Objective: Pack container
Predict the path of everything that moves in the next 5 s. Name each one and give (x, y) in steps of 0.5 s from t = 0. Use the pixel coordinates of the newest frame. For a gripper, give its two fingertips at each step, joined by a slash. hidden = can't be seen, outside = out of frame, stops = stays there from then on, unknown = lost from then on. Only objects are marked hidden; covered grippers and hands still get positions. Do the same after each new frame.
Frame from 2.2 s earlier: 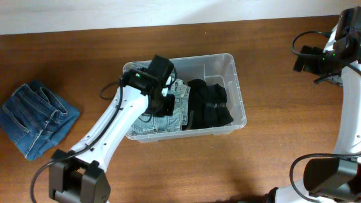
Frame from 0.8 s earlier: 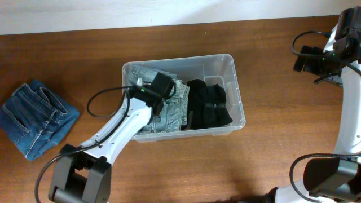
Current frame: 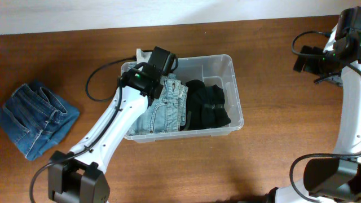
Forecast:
dark blue folded jeans: (38, 119) (38, 119) (38, 119) (38, 119) (38, 119) (38, 119) (38, 119) (38, 119) (40, 116) (45, 110) (50, 103)
robot's left gripper: (144, 82)/(144, 82) (139, 80)/(139, 80) (118, 59)/(126, 57) (26, 101)/(54, 79) (18, 153)/(37, 127) (10, 155)/(27, 129) (20, 151)/(36, 128) (25, 152)/(40, 129) (29, 148)/(42, 125) (47, 126)/(48, 124) (50, 119)/(50, 117)

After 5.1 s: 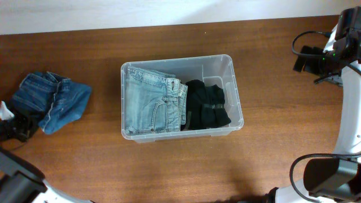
dark blue folded jeans: (51, 102) (50, 90) (64, 73) (127, 64) (189, 56) (239, 54) (233, 75) (220, 89) (207, 95) (193, 101) (193, 101)
robot's left gripper: (46, 116)/(47, 113) (39, 94)/(41, 91) (52, 68)/(55, 65) (89, 32)/(93, 30) (189, 28)/(192, 29) (233, 50)/(236, 51) (221, 74)/(225, 74) (209, 81)/(213, 82) (188, 95)/(192, 96) (168, 99)/(191, 106) (161, 83)/(184, 91)

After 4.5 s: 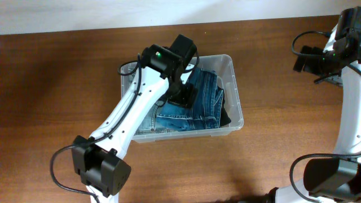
dark blue folded jeans: (193, 101) (193, 101) (193, 101) (199, 99) (206, 97) (203, 97) (201, 98) stops
clear plastic bin: (182, 97) (182, 97) (182, 97) (186, 97) (192, 96) stops
light blue folded jeans: (155, 101) (155, 101) (155, 101) (159, 101) (165, 100) stops
black folded garment: (206, 106) (206, 106) (206, 106) (210, 106) (217, 105) stops
robot's left gripper: (168, 99)/(191, 106) (161, 83)/(184, 91) (177, 94)/(178, 94) (193, 90)/(195, 90) (198, 87)/(200, 87) (175, 84)/(203, 87) (193, 97)/(193, 97) (185, 114)/(185, 114) (196, 89)/(196, 89) (194, 77)/(194, 77) (193, 83)/(193, 83)

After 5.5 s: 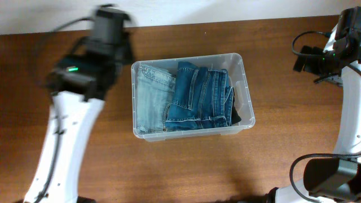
robot's left gripper: (103, 46)/(121, 42) (41, 69)/(75, 53) stops
robot's right gripper: (298, 66)/(329, 78) (298, 66)/(329, 78) (298, 66)/(329, 78) (297, 66)/(328, 77) (222, 76)/(255, 70) (191, 108)/(223, 88) (263, 120)/(302, 105) (279, 140)/(316, 134) (264, 112)/(296, 109) (256, 115)/(286, 113) (255, 117)/(284, 116)

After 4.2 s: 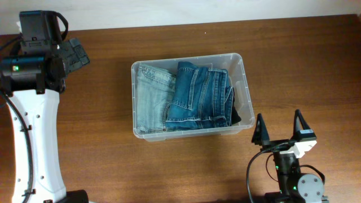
robot's left gripper: (42, 69)/(76, 53) (42, 69)/(76, 53) (42, 69)/(76, 53) (42, 69)/(76, 53) (42, 69)/(76, 53) (42, 68)/(76, 53) (66, 78)/(101, 67) (75, 142)/(107, 131) (89, 137)/(117, 128) (90, 137)/(117, 129) (90, 138)/(117, 131)
robot's right gripper: (261, 113)/(292, 111) (254, 116)/(283, 114) (253, 120)/(281, 120) stops

